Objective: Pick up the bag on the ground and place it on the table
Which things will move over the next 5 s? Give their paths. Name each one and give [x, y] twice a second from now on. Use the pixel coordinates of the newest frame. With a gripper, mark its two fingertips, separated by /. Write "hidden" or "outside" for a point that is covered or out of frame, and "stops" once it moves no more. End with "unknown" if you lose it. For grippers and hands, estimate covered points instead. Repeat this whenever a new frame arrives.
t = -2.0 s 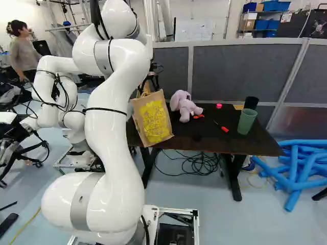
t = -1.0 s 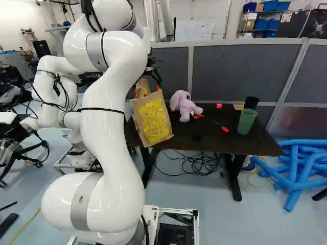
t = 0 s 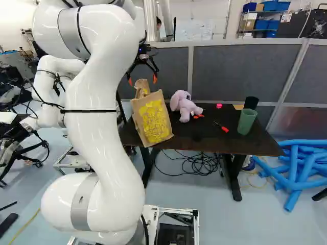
brown paper bag with yellow print: [152, 117] [152, 117] [152, 116] [154, 112] [157, 107] [159, 103] [161, 99] [162, 96] stops

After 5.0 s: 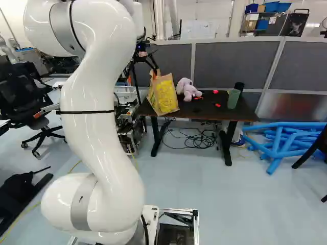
black gripper with orange fingertips: [130, 83]/[154, 81] [132, 86]/[156, 83] [134, 89]/[157, 85] [136, 92]/[159, 88] [138, 97]/[161, 91] [141, 102]/[162, 96] [142, 107]/[164, 102] [142, 113]/[164, 107] [142, 118]/[165, 113] [142, 123]/[164, 117] [141, 124]/[164, 119]

